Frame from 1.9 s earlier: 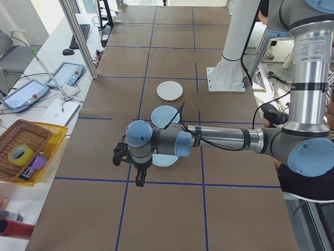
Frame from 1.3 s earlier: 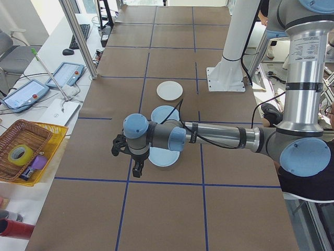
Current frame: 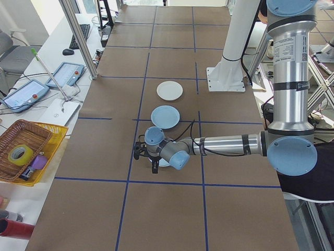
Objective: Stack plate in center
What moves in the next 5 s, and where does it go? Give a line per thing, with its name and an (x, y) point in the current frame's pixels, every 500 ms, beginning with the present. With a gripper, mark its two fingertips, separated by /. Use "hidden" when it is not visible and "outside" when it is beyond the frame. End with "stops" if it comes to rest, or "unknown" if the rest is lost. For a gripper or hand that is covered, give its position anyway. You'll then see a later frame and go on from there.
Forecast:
light blue plate: (164, 154) (164, 153) (163, 153) (163, 150) (161, 149) (158, 149) (153, 140) (151, 130) (159, 123) (165, 116) (165, 116)
robot gripper: (155, 173)/(156, 169) (157, 173)/(158, 170) (159, 173)/(160, 170) (159, 170)/(160, 168) (157, 169)/(158, 168) (154, 169)/(155, 167) (152, 159)/(152, 157) (152, 148)/(153, 146) (159, 138)/(160, 136) (166, 128)/(166, 126) (166, 122)/(166, 120)

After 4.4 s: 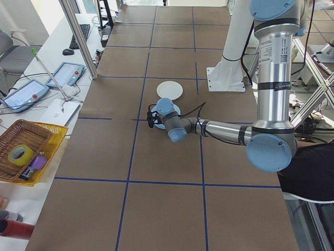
robot gripper: (166, 129)/(166, 127) (166, 123)/(166, 121) (165, 117)/(165, 114) (166, 112)/(166, 109) (169, 108)/(169, 105) (173, 104)/(173, 101) (174, 104)/(174, 101) (173, 102)/(173, 100) (173, 99)/(173, 97) (172, 95)/(172, 93) (170, 99)/(170, 97)

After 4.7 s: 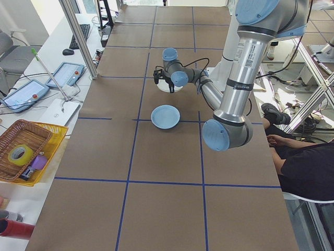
white plate: (170, 83) (168, 95) (166, 106) (163, 117) stops
robot gripper: (172, 93)/(172, 92) (168, 103)/(168, 102) (164, 113)/(165, 112) (161, 123)/(161, 121) (155, 125)/(156, 123) (145, 134)/(147, 131) (131, 153)/(133, 150) (142, 175)/(144, 172) (146, 181)/(148, 178) (150, 187)/(151, 183) (152, 191)/(153, 187)

